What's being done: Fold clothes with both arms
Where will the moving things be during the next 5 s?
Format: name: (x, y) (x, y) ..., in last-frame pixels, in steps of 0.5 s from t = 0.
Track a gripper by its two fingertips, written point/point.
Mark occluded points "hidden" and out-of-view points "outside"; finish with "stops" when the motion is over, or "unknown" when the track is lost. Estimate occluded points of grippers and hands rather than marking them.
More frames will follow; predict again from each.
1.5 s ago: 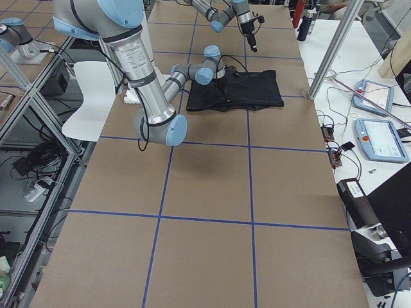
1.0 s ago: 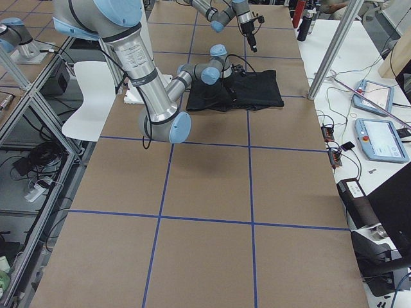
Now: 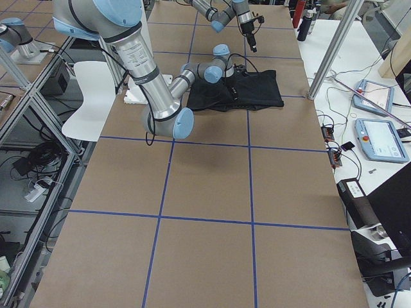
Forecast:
robot's right gripper: (233, 97)/(235, 101) (232, 99)/(234, 101) (233, 99)/(234, 101) (233, 100)/(233, 100) (232, 102)/(232, 102) (231, 106)/(231, 106) (232, 104)/(234, 108) (232, 101)/(237, 110) (237, 102)/(242, 110) (239, 103)/(244, 112) (246, 108)/(251, 117)

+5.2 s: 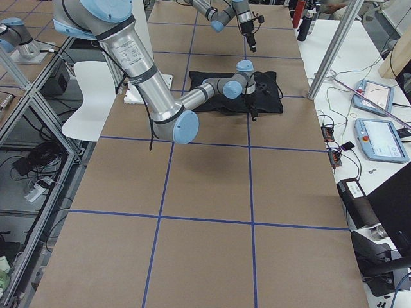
robot's left gripper: (252, 50)/(254, 52) (252, 50)/(254, 52) (250, 46)/(252, 47) (239, 44)/(241, 43) (222, 51)/(225, 50) (205, 63)/(208, 63) (196, 67)/(199, 68) (192, 70)/(195, 71) (190, 71)/(192, 73) stops
robot's right gripper: (250, 114)/(256, 123) (255, 111)/(261, 121) (255, 99)/(260, 110) (243, 88)/(243, 102) (226, 83)/(224, 97) (219, 84)/(216, 98) (218, 81)/(215, 96) stops

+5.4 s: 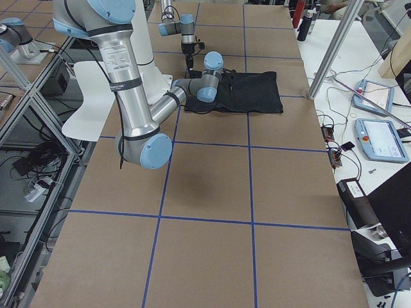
robot's right gripper: (217, 79)/(214, 94) (217, 80)/(214, 95) (217, 80)/(214, 95) (217, 80)/(214, 95) (217, 81)/(213, 96) (212, 86)/(206, 99) (201, 93)/(194, 104) (198, 94)/(191, 104) (197, 96)/(191, 106) (195, 97)/(189, 108) (194, 99)/(188, 109)

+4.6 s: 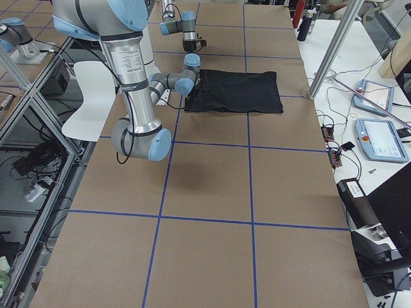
black garment: (234, 92) (234, 92) (234, 92) (234, 92) (234, 92) (234, 92) (234, 92) (235, 91) (235, 91) (229, 92) (222, 93)
robot's right gripper: (195, 97)/(189, 108) (194, 99)/(188, 109) (193, 100)/(188, 110) (193, 102)/(187, 111) (192, 103)/(188, 111) (191, 105)/(189, 110) (191, 106)/(191, 107) (192, 104)/(192, 104) (191, 105)/(191, 105) (180, 106)/(180, 107) (173, 102)/(173, 102)

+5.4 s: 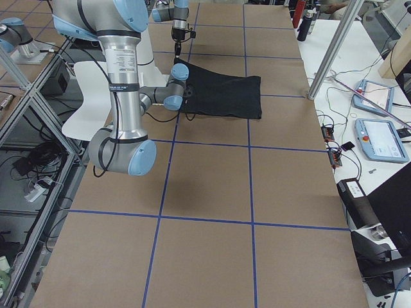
black garment: (217, 94) (211, 91) (215, 92) (221, 93) (226, 94) (228, 93) (230, 93) (231, 93) stops
robot's left gripper: (177, 63)/(177, 63) (170, 60)/(170, 60) (178, 59)/(178, 59) (199, 55)/(199, 55) (226, 56)/(226, 56) (236, 61)/(237, 61) (240, 61)/(240, 61) (244, 59)/(244, 59) (246, 61)/(246, 61) (250, 66)/(250, 66) (252, 68)/(252, 68)
robot's right gripper: (168, 99)/(168, 99) (165, 94)/(164, 95) (178, 94)/(177, 94) (198, 88)/(198, 89) (222, 88)/(222, 88) (236, 94)/(236, 94) (242, 93)/(242, 94) (247, 93)/(247, 93) (249, 97)/(249, 97) (249, 100)/(249, 101) (251, 103)/(250, 104)

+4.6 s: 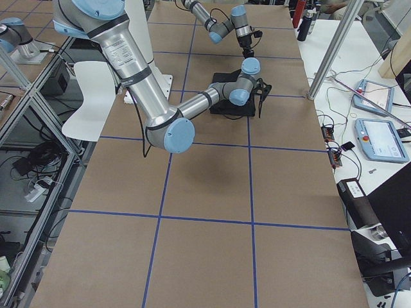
robot's left gripper: (251, 67)/(251, 67) (252, 68)/(253, 68) (252, 66)/(255, 66) (255, 60)/(260, 61) stops
robot's right gripper: (249, 101)/(249, 101) (251, 103)/(250, 104) (256, 97)/(250, 106) (258, 90)/(251, 103) (252, 89)/(251, 103) (245, 89)/(249, 102) (241, 94)/(245, 103) (240, 99)/(242, 103) (241, 100)/(243, 104) stops

